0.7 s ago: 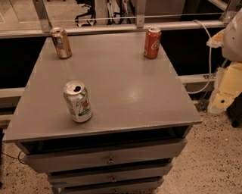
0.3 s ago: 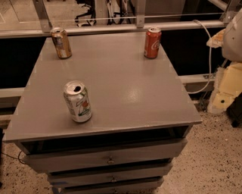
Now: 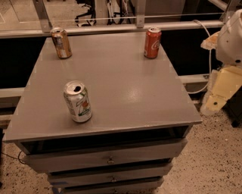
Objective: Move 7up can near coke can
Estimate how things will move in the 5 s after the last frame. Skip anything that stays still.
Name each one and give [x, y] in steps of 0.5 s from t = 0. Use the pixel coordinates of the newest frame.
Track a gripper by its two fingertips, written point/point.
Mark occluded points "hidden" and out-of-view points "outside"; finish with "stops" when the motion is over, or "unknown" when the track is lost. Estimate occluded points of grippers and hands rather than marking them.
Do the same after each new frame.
silver 7up can: [78, 102] [78, 102] [78, 102] [78, 102] [78, 102] [81, 98] [85, 94] [91, 88] [103, 81] [119, 70] [147, 51]
robot gripper: [206, 112]/[202, 45] [167, 117]/[167, 58] [134, 120]/[137, 65] [109, 121]/[115, 69] [91, 123]/[99, 70] [88, 115]/[96, 75] [86, 108]/[92, 79] [88, 100]/[94, 80] [100, 93]/[106, 72] [116, 82]/[123, 62] [142, 63]/[150, 44]

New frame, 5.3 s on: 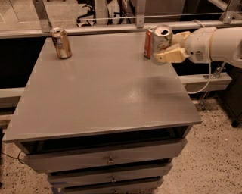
silver 7up can: [161, 45] [171, 43] [174, 44] [168, 46] [161, 46] [159, 45] [160, 45] [163, 44] [164, 45] stops
red coke can: [152, 43] [152, 43] [152, 43] [152, 43] [149, 41] [147, 40] stops
robot gripper: [155, 57]/[165, 39] [164, 53]/[174, 39] [168, 52]/[177, 41] [162, 53]/[171, 43] [155, 53]/[164, 43] [154, 54]/[162, 43] [154, 54]/[163, 43] [156, 53]/[165, 42] [156, 57]/[174, 37] [161, 63]/[181, 36] [167, 66]/[188, 37]

